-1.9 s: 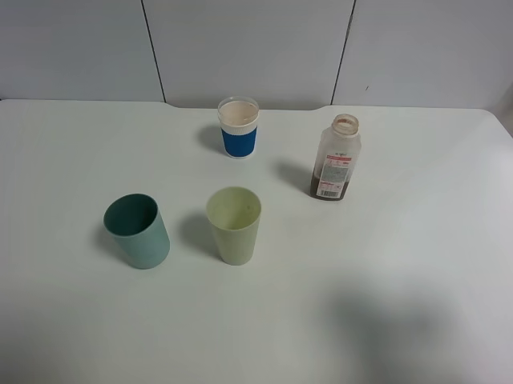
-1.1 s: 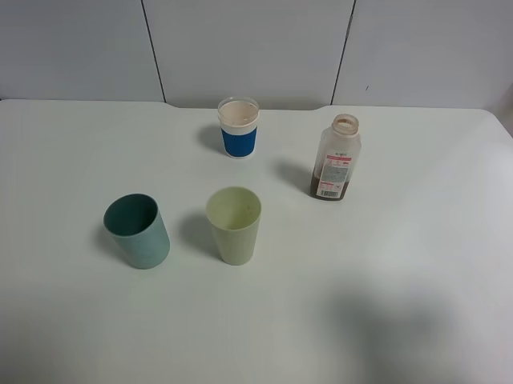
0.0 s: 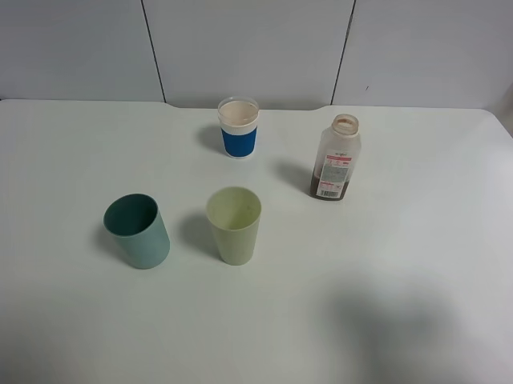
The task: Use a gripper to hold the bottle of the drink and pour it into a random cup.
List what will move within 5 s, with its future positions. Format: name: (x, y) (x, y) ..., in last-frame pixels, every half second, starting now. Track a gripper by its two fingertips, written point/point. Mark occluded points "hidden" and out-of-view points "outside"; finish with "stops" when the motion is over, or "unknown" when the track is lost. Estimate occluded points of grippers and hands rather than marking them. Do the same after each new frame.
black robot gripper: outside outside outside outside outside outside outside (473, 164)/(479, 148) (439, 178)/(449, 159) (406, 182)/(440, 170) (398, 193)/(455, 156)

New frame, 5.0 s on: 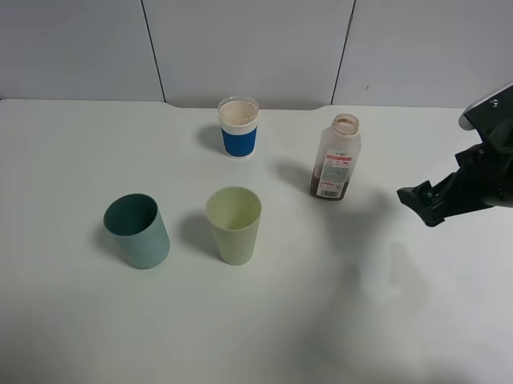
clear plastic drink bottle: (336, 159) (336, 159) (336, 159) (336, 159) (336, 159) (336, 159) (336, 158) (318, 155) (317, 154) (317, 144) (307, 113)
black robot gripper: (398, 193)/(455, 156) (396, 197)/(446, 159) (383, 189)/(425, 152) (368, 184)/(402, 148) (351, 185)/(376, 149) (343, 189)/(361, 150) (329, 194)/(354, 160) (303, 191)/(332, 152) (305, 177)/(325, 154) (303, 166)/(323, 145) (293, 139)/(313, 117)

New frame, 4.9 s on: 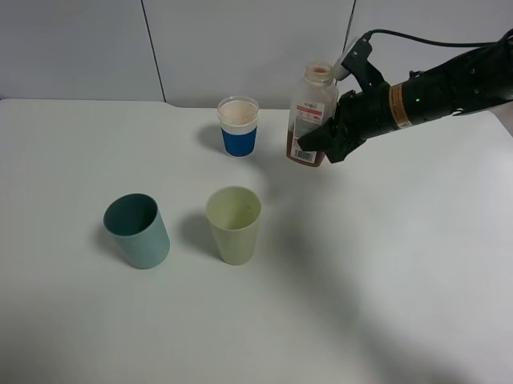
clear plastic drink bottle: (312, 116) (284, 99) (262, 102) (246, 104) (246, 104) (245, 106) (243, 108) (241, 109) stops
black robot gripper: (297, 142)/(317, 119) (271, 128)/(292, 105) (258, 127)/(276, 100) (247, 127)/(263, 95) (249, 128)/(260, 93) (250, 128)/(255, 90) (251, 128)/(249, 88) (250, 128)/(243, 86) (250, 127)/(239, 86) (253, 125)/(238, 87) (256, 122)/(238, 88)

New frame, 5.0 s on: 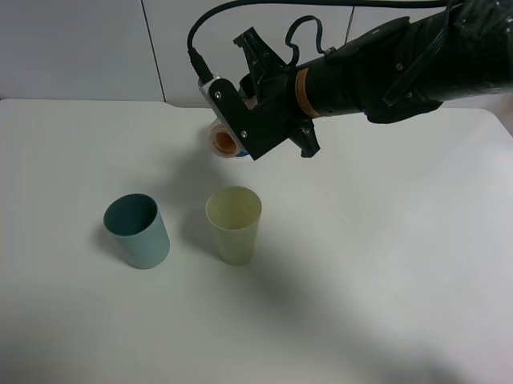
clear plastic drink bottle: (241, 112) (242, 113) (240, 115) (238, 118) (236, 120) (234, 121) stops
black robot gripper: (256, 122)/(238, 88) (257, 122)/(238, 88) (256, 122)/(236, 90) (256, 122)/(231, 93) (255, 122)/(227, 96) (253, 122)/(223, 98) (251, 121)/(220, 98) (251, 121)/(220, 98) (251, 120)/(220, 98) (252, 120)/(219, 100) (253, 119)/(219, 102)

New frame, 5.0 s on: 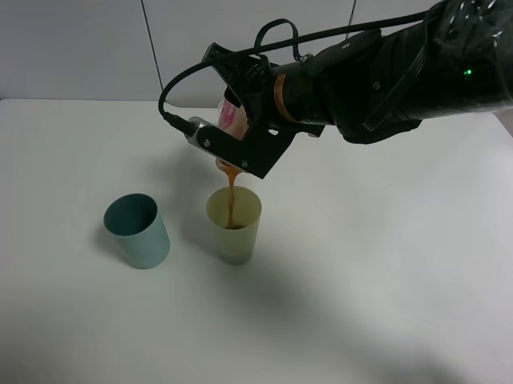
black robot gripper: (253, 119)/(219, 102) (253, 119)/(217, 105) (252, 119)/(216, 106) (252, 119)/(216, 106) (253, 119)/(216, 106) (255, 118)/(217, 107) (253, 117)/(213, 108) (250, 115)/(207, 108) (250, 112)/(206, 107) (255, 109)/(211, 106) (256, 108)/(212, 106)

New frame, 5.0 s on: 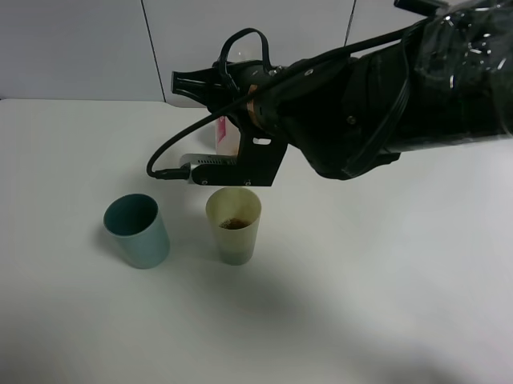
clear plastic drink bottle: (232, 119) (233, 120) (217, 113) (242, 52) (286, 14) (328, 22) (354, 50) (357, 89) (340, 132) (338, 145) (337, 152)
black robot gripper: (256, 108)/(212, 106) (257, 108)/(212, 106) (242, 120)/(208, 88) (244, 111)/(239, 69) (259, 74)/(283, 41) (288, 47)/(324, 29) (319, 84)/(350, 62) (327, 133)/(351, 109) (311, 167)/(336, 146) (309, 177)/(334, 158) (308, 184)/(334, 164)

